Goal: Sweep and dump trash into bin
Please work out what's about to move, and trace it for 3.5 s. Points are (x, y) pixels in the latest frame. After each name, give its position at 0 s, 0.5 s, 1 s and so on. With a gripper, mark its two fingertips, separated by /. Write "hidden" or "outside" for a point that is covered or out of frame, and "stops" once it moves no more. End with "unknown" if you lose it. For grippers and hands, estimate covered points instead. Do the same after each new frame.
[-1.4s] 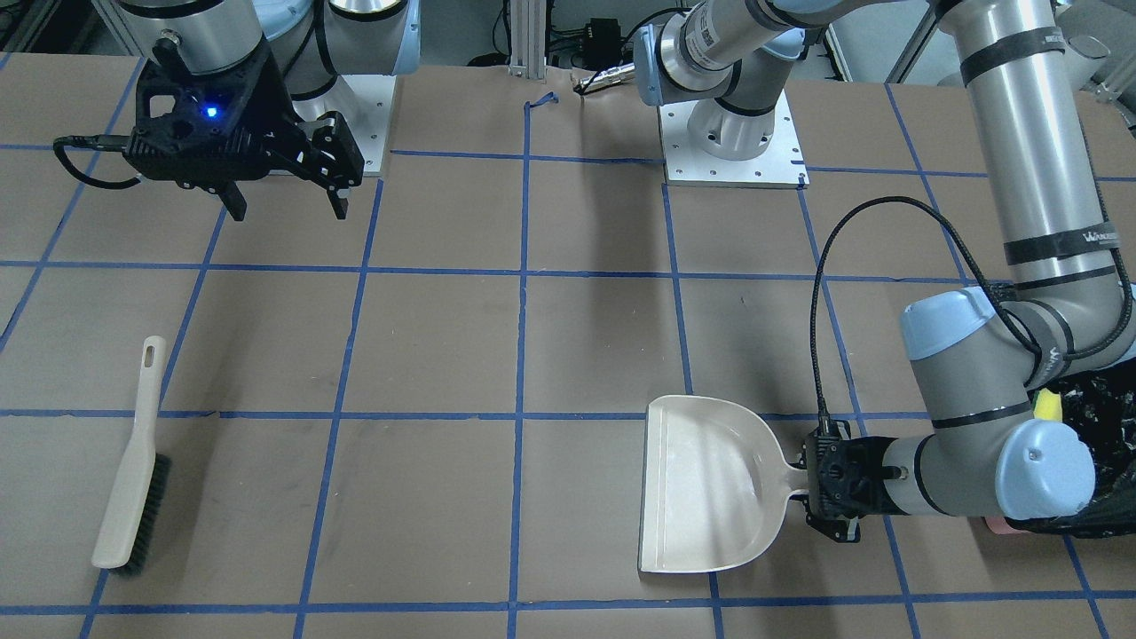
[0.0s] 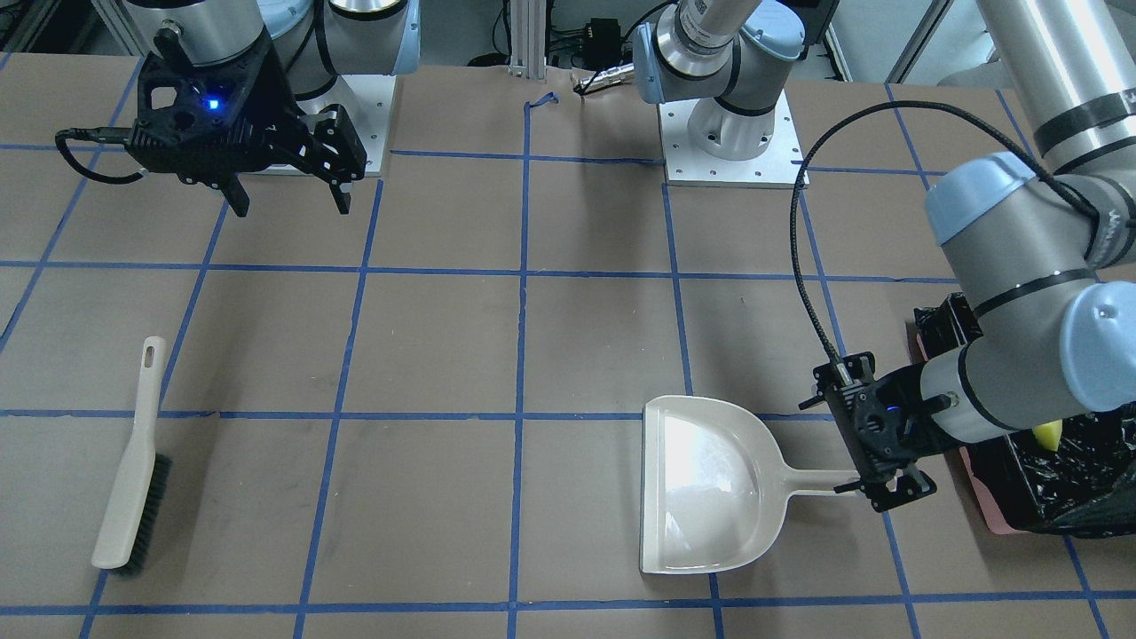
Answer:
robot's left gripper: (833, 485)/(802, 410) (865, 433)/(799, 368) (854, 372)/(766, 341) (827, 294)/(735, 278) (803, 271)/(712, 256) (826, 268)/(734, 260) stops

